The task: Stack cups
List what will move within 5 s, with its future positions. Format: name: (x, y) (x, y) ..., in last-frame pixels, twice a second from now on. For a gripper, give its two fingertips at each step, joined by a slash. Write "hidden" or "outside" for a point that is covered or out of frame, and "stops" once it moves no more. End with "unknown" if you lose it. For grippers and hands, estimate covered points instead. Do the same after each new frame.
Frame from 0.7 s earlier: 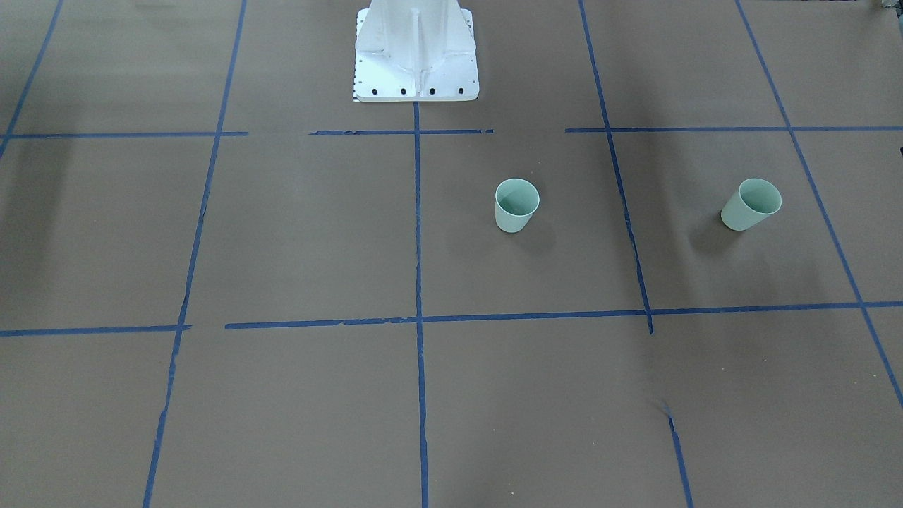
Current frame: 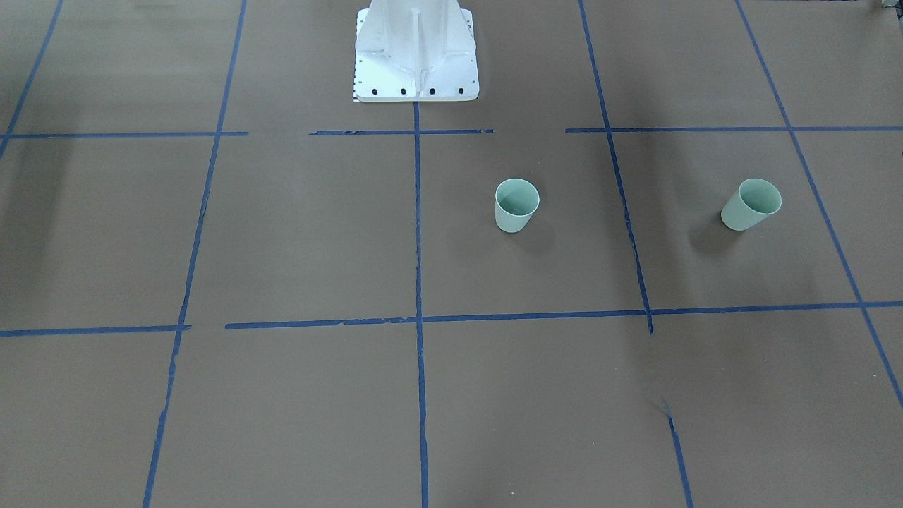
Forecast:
mint green cup: (751, 205) (751, 205) (751, 205) (751, 205) (751, 205) (748, 202) (741, 196) (667, 191) (559, 185) (537, 186) (526, 190)
robot's left gripper: outside outside/(895, 179) (869, 210)/(821, 207) (821, 211)/(776, 211) (802, 203)/(761, 203) (775, 204)/(773, 204) (767, 195)/(765, 195) (692, 195)/(690, 195) (580, 178)/(578, 178) (555, 178)/(553, 178) (547, 173)/(546, 174)

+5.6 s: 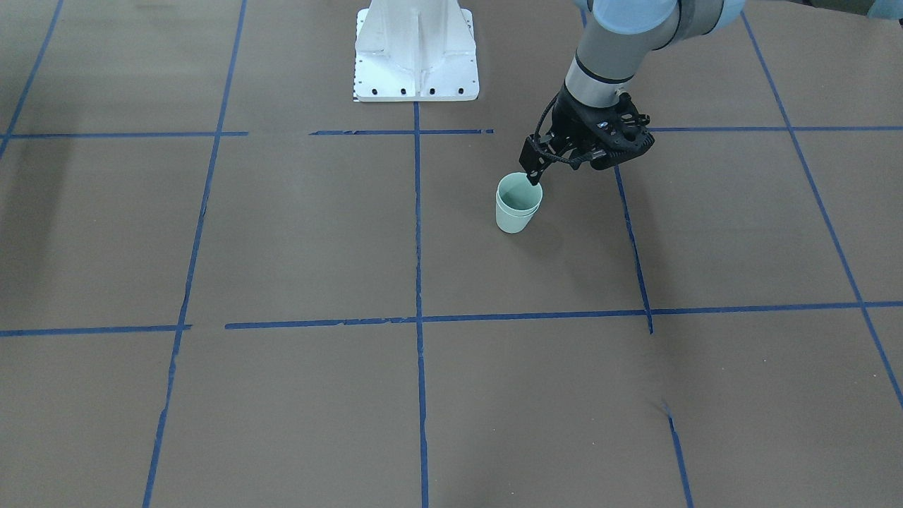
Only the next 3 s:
robot's left gripper: (568, 169)/(533, 181) (634, 179)/(584, 185) (817, 191)/(759, 183) outside outside stops

